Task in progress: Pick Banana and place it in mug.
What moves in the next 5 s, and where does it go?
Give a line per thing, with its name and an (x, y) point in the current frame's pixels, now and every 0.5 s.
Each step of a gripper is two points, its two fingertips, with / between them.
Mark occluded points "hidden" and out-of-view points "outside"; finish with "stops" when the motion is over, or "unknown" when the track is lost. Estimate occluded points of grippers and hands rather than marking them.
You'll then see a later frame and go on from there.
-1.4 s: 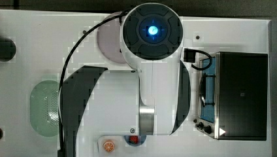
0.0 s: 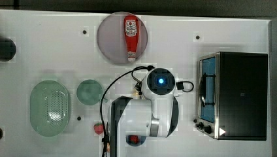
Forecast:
peeled toy banana: (141, 91) hidden hidden hidden hidden hidden (77, 75) hidden (93, 92) hidden hidden
gripper: (160, 102)/(143, 91) (154, 91)/(137, 83) (151, 103)/(136, 97) (147, 94)/(139, 91) (148, 95)/(139, 91) (132, 85)/(119, 80) (77, 105)/(66, 100) (85, 108)/(78, 103) (88, 101)/(71, 89) (96, 107)/(80, 93) (112, 101)/(92, 79)

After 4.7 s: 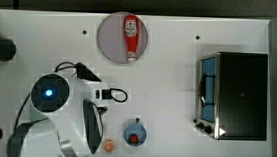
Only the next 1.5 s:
gripper: (100, 104)/(83, 88) (137, 101)/(119, 76) (176, 109)/(160, 81) (162, 114)/(144, 88)

